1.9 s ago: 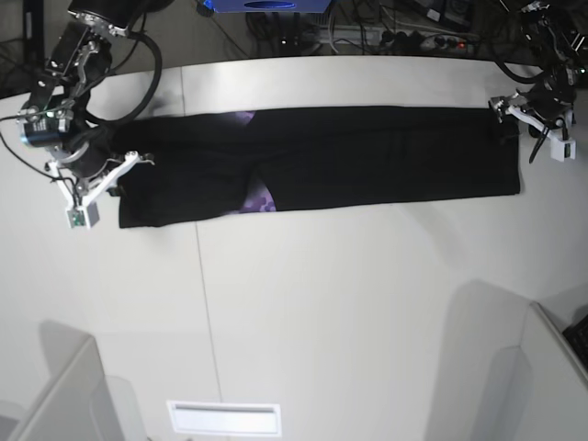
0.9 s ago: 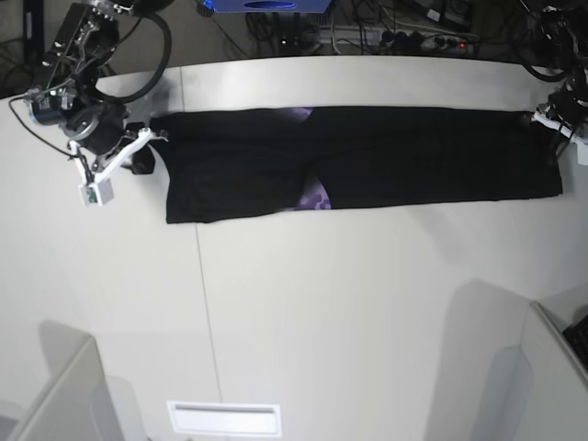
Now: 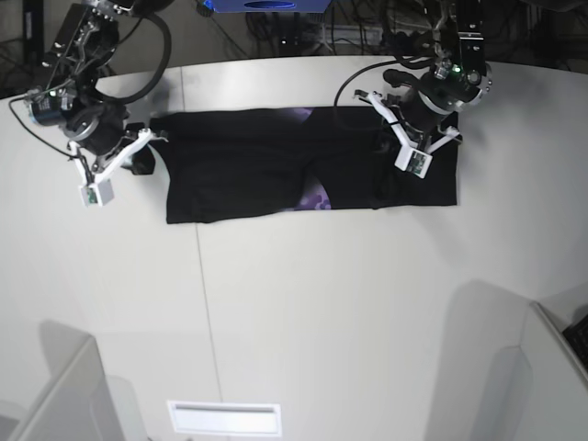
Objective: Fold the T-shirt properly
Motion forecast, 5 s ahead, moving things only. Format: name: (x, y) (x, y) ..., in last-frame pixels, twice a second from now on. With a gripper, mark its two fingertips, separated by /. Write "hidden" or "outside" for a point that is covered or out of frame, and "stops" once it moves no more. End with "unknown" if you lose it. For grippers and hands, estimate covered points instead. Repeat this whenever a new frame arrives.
black T-shirt with orange and purple print: (310, 163) (303, 163) (303, 163) (303, 163) (303, 163) (303, 163) (303, 163) (303, 163) (296, 164) (296, 165) (325, 162)
robot's left gripper: (377, 151)/(374, 150) (344, 151)/(341, 150) (343, 150)/(340, 149) (337, 159)/(298, 137) (346, 167)/(321, 156) (508, 157)/(508, 157) (501, 135)/(501, 135) (455, 160)/(455, 160) (433, 167)/(433, 167) (418, 163)/(417, 163) (420, 157)/(420, 157)
robot's right gripper: (149, 179)/(148, 179) (149, 177)/(149, 177) (149, 177)/(149, 177) (149, 178)/(149, 178) (148, 177)/(147, 177) (168, 194)/(137, 189) (175, 187)/(147, 182) (202, 178)/(176, 177) (194, 178)/(191, 178) (204, 190)/(201, 190) (272, 181)/(268, 182)

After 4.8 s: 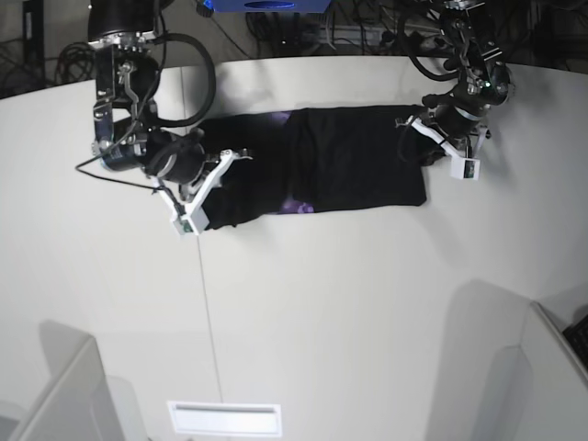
black T-shirt with orange and purple print: (311, 164) (347, 160) (352, 163) (342, 171) (340, 171) (339, 170) (341, 169) (342, 160) stops
robot's left gripper: (419, 160)/(419, 160) (426, 148)/(426, 148) (417, 147)/(417, 147) (391, 157)/(391, 157) (437, 137)/(436, 137) (468, 129)/(468, 129) (492, 126)/(492, 126) (499, 113)/(499, 113) (469, 115)/(469, 115) (437, 141)/(397, 136) (411, 164)/(376, 162)
robot's right gripper: (237, 190)/(234, 190) (320, 165)/(317, 166) (340, 186)/(337, 187) (345, 198)/(342, 199) (369, 177)/(366, 178) (377, 168)/(374, 169) (394, 175)/(365, 185) (440, 143)/(418, 161) (353, 216)/(353, 216) (286, 194)/(286, 194) (278, 180)/(278, 180)

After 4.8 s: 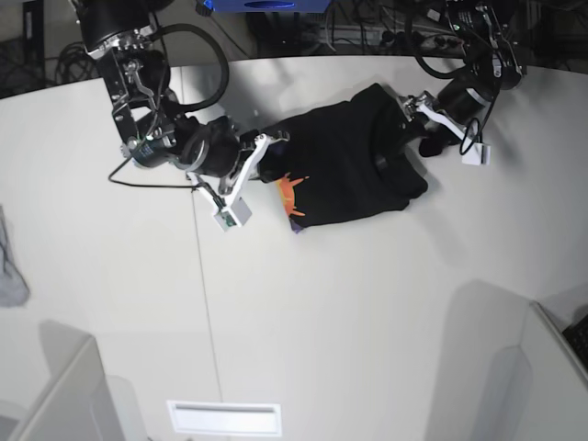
black T-shirt with orange and purple print: (345, 160) (342, 159) (343, 165) (322, 156) (302, 146) (284, 150) (282, 155) (286, 160) (289, 164) stops
robot's left gripper: (419, 157)/(383, 155) (377, 160)/(362, 161) (374, 175)/(368, 171) (349, 175)/(347, 166) (308, 174)/(310, 166) (276, 180)/(278, 172) (273, 196)/(279, 174) (282, 266)/(286, 218) (355, 272)/(349, 261) (426, 189)/(425, 189) (436, 75)/(435, 75)
robot's right gripper: (280, 181)/(280, 181) (275, 175)/(275, 175) (203, 177)/(203, 177) (138, 151)/(138, 151) (122, 125)/(122, 125) (119, 125)/(119, 125) (119, 132)/(119, 132) (137, 132)/(137, 132) (119, 151)/(118, 151) (114, 124)/(113, 124) (123, 46)/(123, 46)

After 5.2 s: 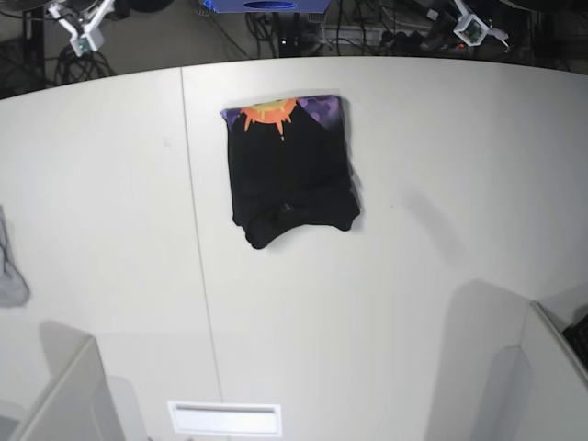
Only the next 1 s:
robot's left gripper: (427, 43)/(427, 42) outside outside
robot's right gripper: (131, 18)/(130, 18) outside outside

